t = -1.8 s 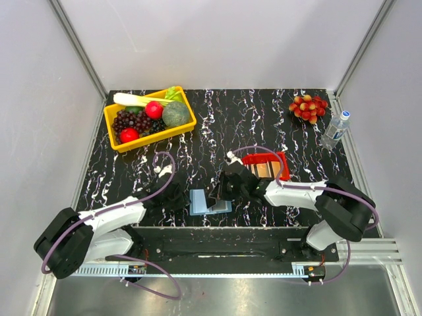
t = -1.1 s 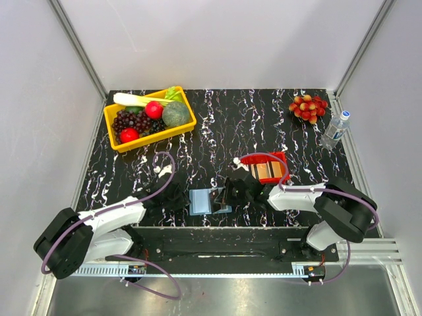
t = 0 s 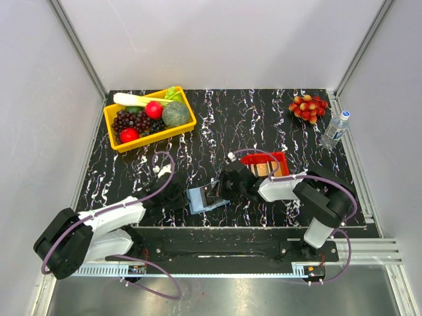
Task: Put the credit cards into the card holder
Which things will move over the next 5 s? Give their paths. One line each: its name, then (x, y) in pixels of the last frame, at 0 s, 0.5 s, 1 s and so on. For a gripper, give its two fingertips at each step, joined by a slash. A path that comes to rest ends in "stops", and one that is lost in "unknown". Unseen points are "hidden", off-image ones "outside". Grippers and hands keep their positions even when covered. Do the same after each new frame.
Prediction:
black credit card: (210, 195) (210, 197) (210, 198) (201, 200) (201, 200) (201, 198) (201, 196) (200, 196) (202, 194) hidden hidden
robot's left gripper: (189, 201)/(189, 201) (189, 200)/(189, 200) (189, 200)/(189, 200) (189, 200)/(189, 200) (189, 199)/(189, 199) (189, 195)/(189, 195) (189, 192)/(189, 192) (189, 192)/(189, 192) (192, 190)/(192, 190) (212, 193)/(215, 193) (214, 196)/(218, 196)
robot's right gripper: (208, 195)/(208, 195) (206, 197)/(210, 198) (210, 194)/(217, 194) (199, 199)/(207, 198) (200, 194)/(210, 193) (222, 190)/(233, 189) (224, 194)/(234, 193) (231, 194)/(231, 194) stops

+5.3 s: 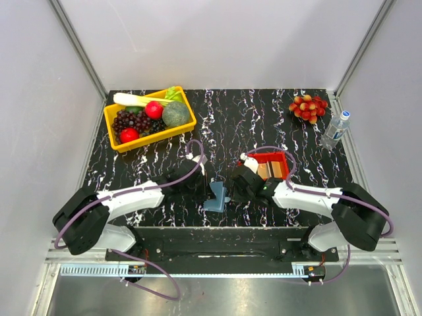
robot's right gripper: (231, 195)/(231, 195) (230, 194)/(230, 194) (224, 194)/(224, 194) (221, 194)/(223, 194) (223, 194)/(223, 194) (224, 194)/(227, 194) (219, 193)/(226, 193) (223, 193)/(227, 193) stops

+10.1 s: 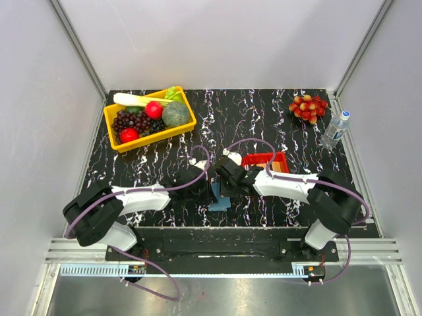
robot's left gripper: (217, 201)/(217, 201) (217, 201)/(217, 201) (213, 201)/(213, 201) (202, 191)/(213, 190) (198, 192)/(210, 192) (200, 192)/(210, 192) stops
robot's right gripper: (222, 193)/(222, 193) (220, 193)/(220, 193) (216, 188)/(223, 188) (225, 181)/(246, 185) (224, 189)/(238, 191) (218, 191)/(226, 192) (223, 193)/(230, 193) (224, 193)/(230, 193) (222, 192)/(228, 192) (225, 192)/(227, 192) (226, 192)/(226, 192)

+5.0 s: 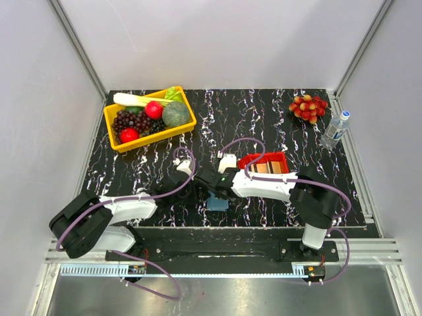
robot's left gripper: (202, 195)/(209, 194) (205, 196)/(210, 196) (209, 196)/(211, 196) stops

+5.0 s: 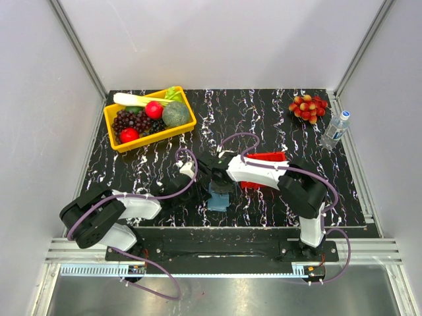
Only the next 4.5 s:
blue card holder: (218, 197) (218, 197) (218, 197) (218, 197) (218, 197) (218, 197) (218, 196) (220, 193) (221, 191) (222, 189)
robot's left gripper: (210, 196)/(211, 196) (210, 196)/(211, 196) (210, 196)/(211, 196) (209, 197)/(209, 197) (208, 198)/(208, 198) (205, 205)/(206, 205) (202, 205)/(204, 206) (200, 192)/(205, 192) stops
robot's right gripper: (222, 195)/(222, 195) (218, 194)/(223, 195) (218, 194)/(223, 195) (217, 195)/(222, 195) (217, 196)/(222, 196) (216, 196)/(222, 197) (217, 196)/(224, 196) (211, 185)/(225, 185) (212, 183)/(228, 184) (214, 182)/(228, 184)

